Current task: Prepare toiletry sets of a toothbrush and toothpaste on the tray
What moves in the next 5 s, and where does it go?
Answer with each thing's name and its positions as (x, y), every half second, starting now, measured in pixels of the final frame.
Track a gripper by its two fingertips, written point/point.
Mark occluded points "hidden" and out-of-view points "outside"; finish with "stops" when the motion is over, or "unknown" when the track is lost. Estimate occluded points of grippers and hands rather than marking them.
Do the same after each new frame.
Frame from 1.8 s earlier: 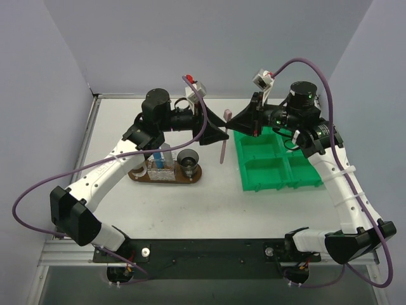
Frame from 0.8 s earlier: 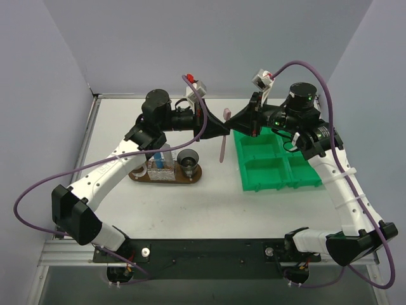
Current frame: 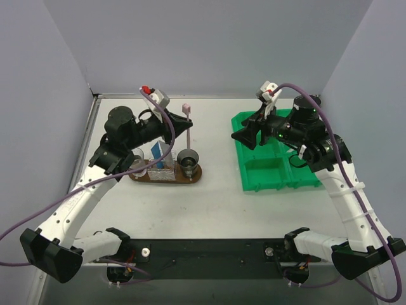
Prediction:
pink toothbrush: (188, 130) (175, 137) (162, 145) (153, 150) (154, 150) (156, 154) (157, 155) (157, 157) stops
robot's left gripper: (192, 122)/(192, 122) (168, 133)/(168, 133) (158, 138)/(158, 138) (156, 138)/(156, 138) (157, 140)/(157, 140) (159, 145)/(159, 145) (160, 147)/(160, 147) (160, 149)/(160, 149) (160, 152)/(160, 152) stops
robot's right gripper: (232, 135)/(241, 123) (235, 131)/(245, 121) (239, 129)/(249, 120) (242, 127)/(253, 119) (242, 127)/(252, 119) (241, 128)/(251, 120) (241, 129)/(251, 122) stops

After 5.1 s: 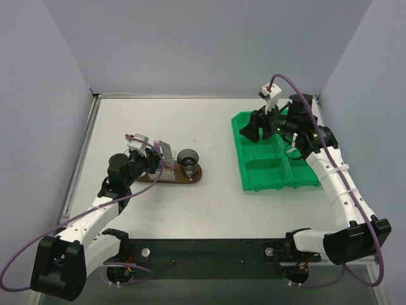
robot's left gripper: (159, 152)/(162, 154) (156, 151)/(162, 154) (157, 151)/(163, 154) (150, 135)/(158, 139) (139, 127)/(153, 136) (143, 129)/(157, 137) (144, 128)/(158, 135) (147, 127)/(160, 135) (150, 128)/(162, 135) stops
robot's right gripper: (241, 131)/(250, 123) (241, 131)/(250, 123) (241, 131)/(250, 123) (258, 126)/(270, 120) (293, 130)/(307, 130) (306, 140)/(318, 144) (305, 139)/(315, 144) (301, 140)/(311, 145) (296, 141)/(306, 146) (298, 139)/(308, 143) (299, 139)/(307, 141)

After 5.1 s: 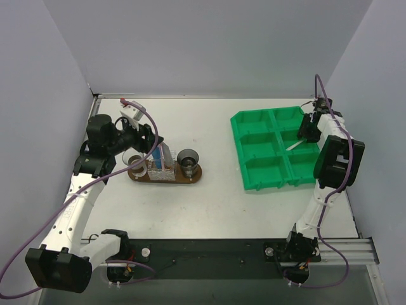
white toothbrush: (301, 142) (304, 140) (303, 137) (304, 129) (294, 117) (252, 120) (227, 139) (217, 150) (215, 153) stops
robot's left gripper: (151, 129)/(163, 137) (151, 129)/(163, 137) (151, 130)/(163, 138) (151, 131)/(163, 139) (155, 127)/(166, 135) (176, 123)/(184, 132) (201, 127)/(206, 138) (212, 129)/(214, 141) (215, 136)/(216, 146) (216, 137)/(216, 143) (217, 141)/(217, 142)
robot's right gripper: (299, 139)/(306, 142) (299, 142)/(303, 144) (300, 140)/(304, 141) (307, 126)/(309, 127) (297, 114)/(300, 115) (250, 117)/(252, 116) (222, 140)/(223, 138) (213, 152)/(213, 150) stops

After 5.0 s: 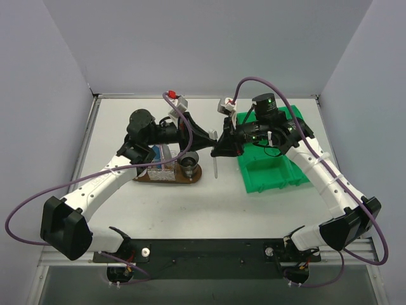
white toothbrush: (214, 154) (211, 153) (188, 144) (165, 147) (158, 149) (155, 148) (155, 147) (156, 151) (157, 155) stops
robot's left gripper: (217, 141)/(217, 142) (213, 141)/(213, 142) (193, 133)/(193, 134) (165, 133)/(165, 134) (157, 141)/(158, 141) (155, 135)/(156, 135) (155, 135)/(156, 135) (155, 138)/(156, 138) (156, 144)/(156, 145) (156, 144)/(156, 144) (156, 147)/(157, 148)
robot's right gripper: (211, 154)/(211, 152) (211, 156)/(212, 150) (215, 155)/(217, 148) (218, 155)/(220, 148) stops

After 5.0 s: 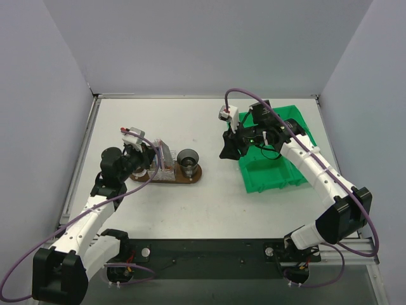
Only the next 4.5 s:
robot's left gripper: (156, 147)/(157, 148) (157, 150)/(158, 150) (157, 150)/(158, 150) (155, 150)/(159, 151) (153, 150)/(158, 152) (151, 147)/(159, 151) (141, 140)/(153, 144) (119, 126)/(140, 130) (109, 123)/(131, 125) (102, 122)/(125, 124)
robot's right gripper: (220, 156)/(223, 150) (220, 157)/(223, 151) (220, 157)/(223, 151) (221, 156)/(223, 151) (221, 157)/(223, 151) (221, 157)/(223, 151) (224, 152)/(228, 145) (247, 140)/(269, 127) (284, 126)/(315, 122) (291, 128)/(323, 127)

